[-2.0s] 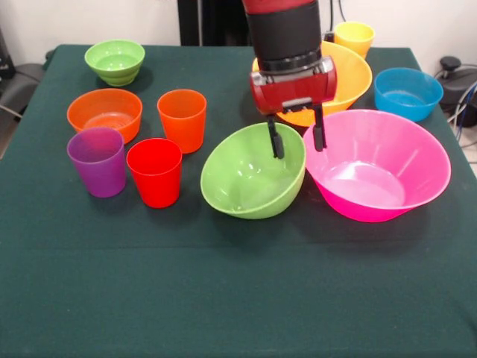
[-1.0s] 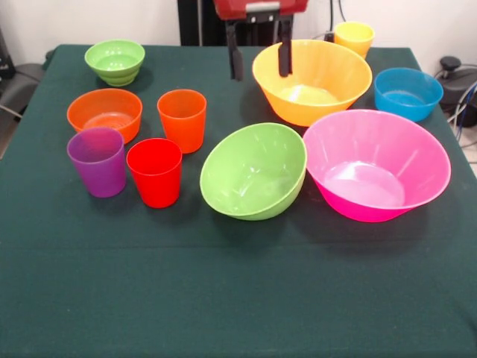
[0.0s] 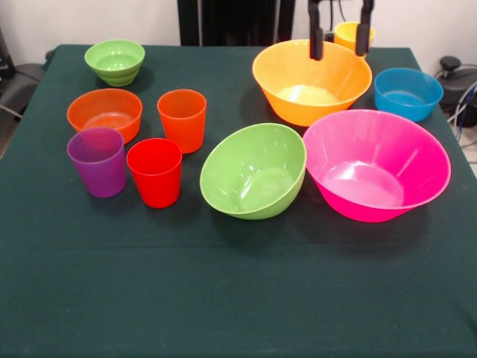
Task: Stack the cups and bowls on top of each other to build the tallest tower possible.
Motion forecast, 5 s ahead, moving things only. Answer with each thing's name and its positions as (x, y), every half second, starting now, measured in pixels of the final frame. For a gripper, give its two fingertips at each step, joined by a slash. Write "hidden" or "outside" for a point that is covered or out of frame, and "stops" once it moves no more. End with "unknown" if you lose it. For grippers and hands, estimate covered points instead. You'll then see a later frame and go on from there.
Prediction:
gripper: (362, 54)/(329, 57) (363, 82)/(331, 86) (344, 102)/(314, 105) (340, 101)/(310, 103) (348, 96)/(319, 97) (351, 96)/(321, 97) (332, 98)/(305, 97) (315, 85)/(290, 83) (303, 82)/(279, 79) (287, 72)/(262, 68) (287, 58)/(261, 54)

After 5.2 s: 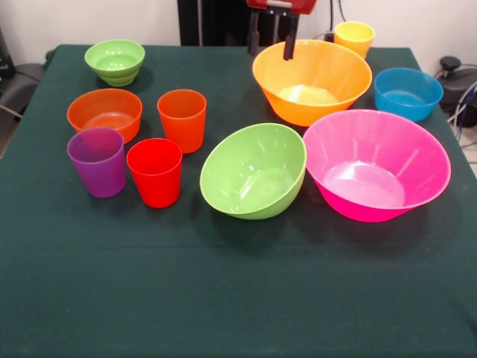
gripper: (286, 59)/(260, 55) (277, 65)/(252, 61) (265, 65)/(240, 61) (266, 68)/(241, 64) (265, 79)/(242, 76) (268, 85)/(246, 83) (276, 88)/(254, 86) (277, 89)/(263, 88) (275, 88)/(270, 87) (276, 88)/(271, 87) (278, 86)/(275, 86)

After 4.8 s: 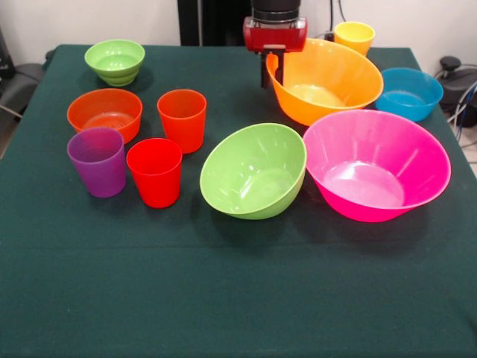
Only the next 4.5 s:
large yellow bowl: (323, 81) (317, 82) (305, 70) (303, 52) (300, 33) (288, 29) (270, 36) (260, 31) (240, 15) (230, 16)
gripper: (277, 88)/(272, 87) (274, 76)/(274, 76) (258, 60)/(258, 60) (253, 43)/(253, 43) (246, 19)/(246, 19) (229, 12)/(229, 12) (210, 27)/(210, 27) (198, 23)/(198, 23) (169, 2)/(169, 2) (152, 6)/(152, 6)

